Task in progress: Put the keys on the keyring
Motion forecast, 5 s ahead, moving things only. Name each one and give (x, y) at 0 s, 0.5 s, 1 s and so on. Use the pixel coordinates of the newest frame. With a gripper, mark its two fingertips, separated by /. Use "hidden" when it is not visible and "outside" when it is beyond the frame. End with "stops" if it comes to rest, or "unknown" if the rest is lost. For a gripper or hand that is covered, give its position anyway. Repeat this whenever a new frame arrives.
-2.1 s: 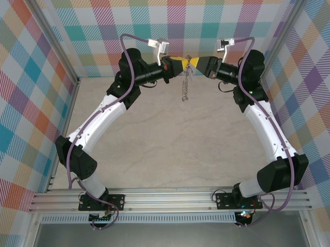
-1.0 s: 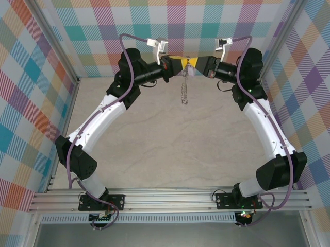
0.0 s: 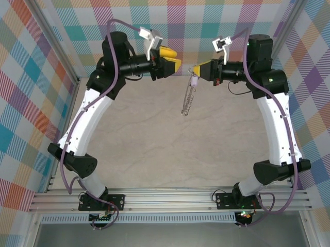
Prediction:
metal hoop with small keyrings: (190, 93) (188, 96) (189, 96) (189, 94) (189, 91) (190, 89) (190, 88) (190, 87) (188, 84) (188, 81) (188, 80)
key with lilac tag: (194, 81) (194, 85) (193, 83) (193, 82) (193, 80) (193, 79) (192, 78) (192, 78) (191, 78) (190, 74) (190, 70)
robot's left gripper: (176, 54)/(180, 62) (184, 67)/(185, 72) (186, 69)/(187, 74) (188, 69)/(189, 73) (191, 71)/(191, 71) (191, 67)/(191, 67) (192, 64)/(192, 64) (192, 62)/(192, 62) (193, 61)/(193, 62) (192, 60)/(192, 60) (187, 58)/(187, 58)
robot's right gripper: (194, 69)/(194, 69) (193, 75)/(193, 75) (192, 73)/(192, 73) (192, 73)/(192, 73) (192, 72)/(192, 72) (200, 77)/(204, 75) (195, 77)/(199, 75) (192, 74)/(192, 74) (192, 76)/(192, 76) (187, 73)/(188, 73) (201, 81)/(205, 80)

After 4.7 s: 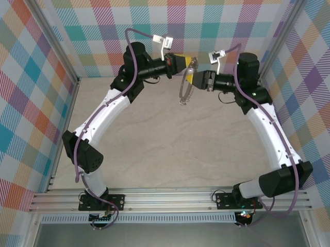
metal hoop with small keyrings: (189, 81) (187, 79) (186, 77) (185, 76) (185, 75) (187, 75) (184, 79) (185, 89) (187, 92) stops
key with lilac tag: (191, 71) (190, 69) (189, 68) (188, 66) (187, 65) (187, 64) (187, 68) (189, 80) (188, 85) stops
robot's left gripper: (190, 58)/(190, 58) (186, 57)/(187, 57) (186, 53)/(186, 53) (186, 51)/(186, 51) (186, 51)/(186, 51) (186, 51)/(186, 51) (182, 52)/(186, 53) (175, 51)/(179, 58) (182, 68)/(184, 73) (184, 68)/(185, 72) (188, 70)/(190, 75)
robot's right gripper: (188, 78)/(191, 77) (201, 72)/(205, 72) (198, 56)/(200, 57) (192, 53)/(193, 53) (190, 51)/(190, 51) (188, 53)/(188, 53) (189, 57)/(189, 57) (191, 70)/(191, 70) (191, 74)/(191, 74) (190, 73)/(190, 73) (189, 72)/(189, 72)

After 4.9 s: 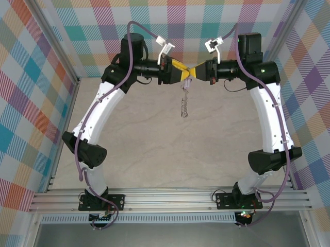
metal hoop with small keyrings: (186, 94) (186, 93) (186, 92) (185, 92) (184, 91) (184, 90) (185, 90) (186, 91) (188, 91) (194, 82) (194, 80)
key with lilac tag: (187, 83) (188, 83) (188, 83) (187, 83) (187, 83) (187, 83) (187, 82) (189, 82) (190, 82) (195, 74) (196, 69)
robot's left gripper: (187, 70)/(188, 74) (189, 69)/(191, 73) (182, 62)/(183, 66) (184, 64)/(185, 68) (185, 64)/(186, 68) (185, 65)/(186, 69) (186, 67)/(187, 71) (188, 70)/(188, 72) (190, 70)/(190, 70) (195, 63)/(195, 63) (195, 57)/(195, 57)
robot's right gripper: (190, 72)/(190, 72) (190, 71)/(190, 71) (190, 72)/(190, 72) (189, 72)/(189, 72) (189, 72)/(189, 72) (188, 71)/(188, 71) (189, 72)/(189, 72) (189, 71)/(189, 71) (191, 70)/(191, 70) (203, 73)/(207, 71) (203, 72)/(207, 71)

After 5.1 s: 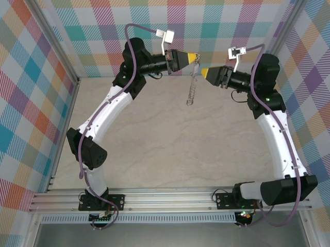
metal hoop with small keyrings: (194, 80) (194, 78) (193, 75) (192, 73) (188, 73) (186, 73) (185, 71) stops
key with lilac tag: (196, 68) (195, 69) (193, 69) (191, 69) (189, 67) (190, 65) (189, 62) stops
robot's left gripper: (195, 56)/(195, 56) (195, 53)/(195, 53) (195, 52)/(195, 52) (195, 52)/(195, 52) (195, 51)/(195, 51) (191, 54)/(191, 54) (187, 48)/(187, 48) stops
robot's right gripper: (202, 71)/(206, 70) (196, 66)/(200, 65) (193, 67)/(195, 66) (193, 66)/(193, 66) (189, 66)/(190, 65) (200, 67)/(204, 67) (198, 53)/(200, 55) (198, 47)/(200, 49) (193, 46)/(194, 48) (191, 46)/(192, 47) (189, 46)/(189, 46)

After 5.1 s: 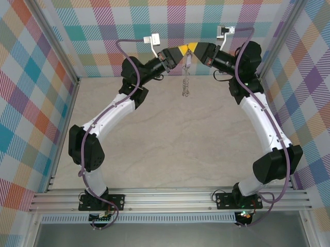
metal hoop with small keyrings: (187, 70) (191, 78) (194, 85) (192, 88) (191, 86) (188, 88) (190, 87) (195, 85) (196, 80) (196, 75) (195, 74)
key with lilac tag: (189, 60) (193, 68) (194, 75) (191, 78) (190, 78) (189, 79) (191, 78) (196, 74) (197, 70) (197, 65) (197, 63)
robot's left gripper: (186, 47)/(186, 47) (179, 48)/(182, 49) (180, 52)/(182, 54) (183, 59)/(185, 62) (188, 62)/(189, 65) (189, 67)/(189, 68) (191, 67)/(191, 67) (196, 61)/(196, 61) (196, 52)/(196, 52) stops
robot's right gripper: (189, 46)/(189, 46) (192, 53)/(192, 53) (193, 63)/(193, 63) (192, 65)/(192, 65) (191, 65)/(191, 65) (191, 66)/(191, 66) (192, 65)/(192, 65) (207, 61)/(208, 61) (205, 66)/(208, 67) (194, 64)/(196, 64) (195, 65)/(195, 65)

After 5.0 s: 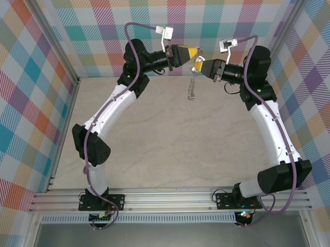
metal hoop with small keyrings: (195, 74) (194, 73) (194, 72) (193, 70) (192, 73) (193, 73) (193, 73) (191, 73) (190, 75) (190, 78) (191, 79)
robot's left gripper: (197, 50)/(197, 50) (193, 49)/(193, 49) (193, 49)/(193, 49) (193, 48)/(193, 48) (194, 51)/(194, 51) (195, 52)/(195, 52) (195, 52)/(195, 52) (195, 50)/(195, 50) (195, 52)/(195, 52) (192, 56)/(192, 56) (190, 61)/(190, 61)
robot's right gripper: (195, 65)/(195, 65) (186, 65)/(186, 65) (193, 77)/(196, 77) (205, 72)/(209, 72) (203, 66)/(206, 66) (199, 65)/(202, 66) (194, 65)/(197, 65) (192, 64)/(193, 64) (193, 67)/(193, 67) (198, 68)/(198, 68) (199, 68)/(199, 68)

